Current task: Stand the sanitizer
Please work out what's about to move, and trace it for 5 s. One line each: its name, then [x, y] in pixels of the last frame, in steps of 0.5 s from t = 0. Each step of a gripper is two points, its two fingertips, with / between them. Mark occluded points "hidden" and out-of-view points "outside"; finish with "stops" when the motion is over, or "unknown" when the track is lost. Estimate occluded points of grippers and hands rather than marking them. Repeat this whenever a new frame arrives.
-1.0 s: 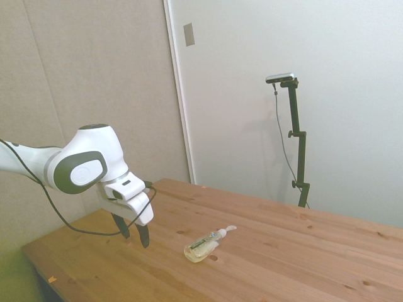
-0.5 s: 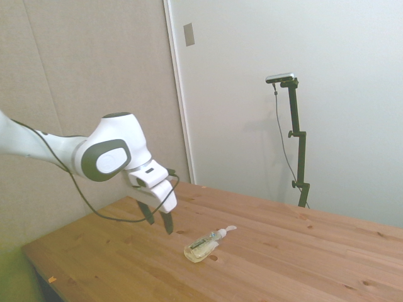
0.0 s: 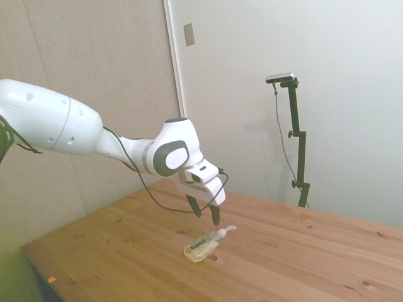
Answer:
clear sanitizer pump bottle: [205, 246] [205, 246] [205, 246] [205, 246] [205, 246] [207, 243] [205, 224] [207, 217] [209, 219] stops
gripper: [216, 222]/[200, 215] [232, 228]/[216, 220] [236, 237]/[220, 228] [235, 237]/[223, 230] [232, 235]/[225, 232] [230, 228]/[228, 227] [217, 198]/[216, 197] [212, 190]/[211, 189] [212, 194]/[211, 193] [210, 196]/[209, 195] [209, 198]/[206, 196]

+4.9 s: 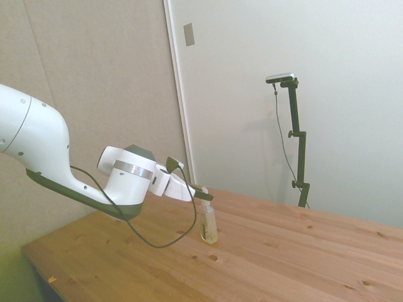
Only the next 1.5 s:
gripper: [209, 197]/[206, 194] [211, 203]/[203, 197] [207, 207]/[197, 199] [202, 208]/[190, 200]

